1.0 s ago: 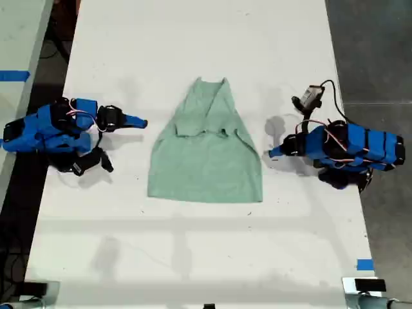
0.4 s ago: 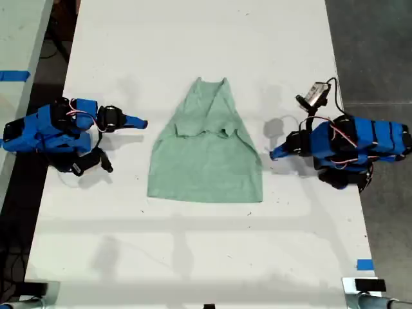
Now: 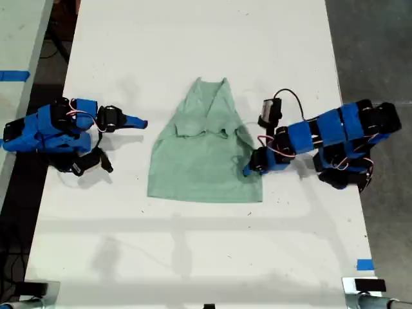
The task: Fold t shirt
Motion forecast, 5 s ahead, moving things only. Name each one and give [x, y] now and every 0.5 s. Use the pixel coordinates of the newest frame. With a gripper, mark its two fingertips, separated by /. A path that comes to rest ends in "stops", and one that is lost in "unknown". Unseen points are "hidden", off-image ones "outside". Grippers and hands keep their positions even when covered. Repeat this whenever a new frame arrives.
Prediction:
light green t-shirt: [206, 151] [206, 151] [206, 151] [217, 154] [213, 152] stops
robot's right gripper: [256, 170]/[267, 171] [259, 170]/[268, 171] [264, 170]/[273, 172] [270, 166]/[271, 166] [237, 161]/[238, 161] [222, 163]/[235, 161] [254, 152]/[256, 152] [274, 155]/[275, 155] [273, 158]/[274, 158] stops

